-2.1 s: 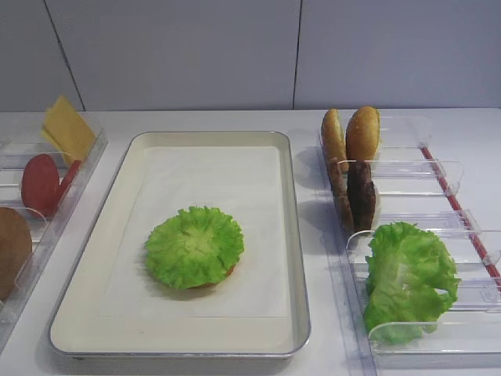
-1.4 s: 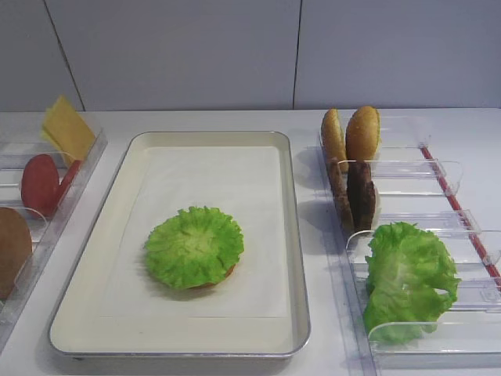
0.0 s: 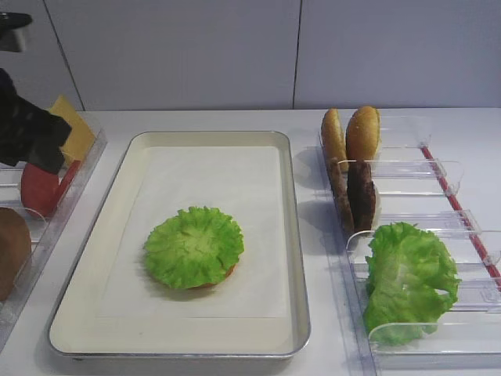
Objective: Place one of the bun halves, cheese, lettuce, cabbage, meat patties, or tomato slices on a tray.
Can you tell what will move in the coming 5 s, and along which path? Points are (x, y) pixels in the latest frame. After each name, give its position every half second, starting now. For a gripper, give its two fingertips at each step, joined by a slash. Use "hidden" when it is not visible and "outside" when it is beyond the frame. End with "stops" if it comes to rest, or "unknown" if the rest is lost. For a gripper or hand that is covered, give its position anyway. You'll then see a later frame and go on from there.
red tomato slice: (63, 187) (62, 186) (59, 184) (113, 142) (166, 164) (199, 201) (208, 229) (206, 239) (204, 236) (203, 233) (201, 233)
robot's left gripper: (26, 159)/(60, 164) (60, 174)/(88, 180) (58, 175)/(63, 177) (100, 128)/(105, 128) (157, 170)/(161, 168) (186, 199)/(189, 196) (198, 229)/(200, 226) (194, 238)/(197, 235) (198, 237)/(200, 234) (190, 227)/(192, 224) (190, 232)/(193, 229)

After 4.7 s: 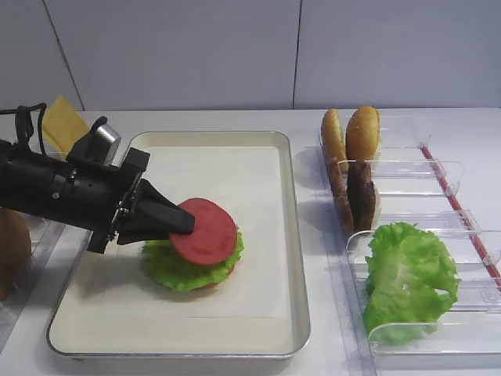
red tomato slice: (202, 231) (200, 234) (199, 236) (197, 239) (196, 241) (199, 237) (196, 244) stops
robot's left gripper: (190, 230)/(193, 226) (189, 232)/(192, 229) (186, 238)/(189, 234) (182, 246)/(190, 234) (177, 247)/(187, 235) (179, 240)/(192, 230) (162, 250)/(176, 242) (152, 226)/(167, 219) (76, 180)/(94, 178) outside outside

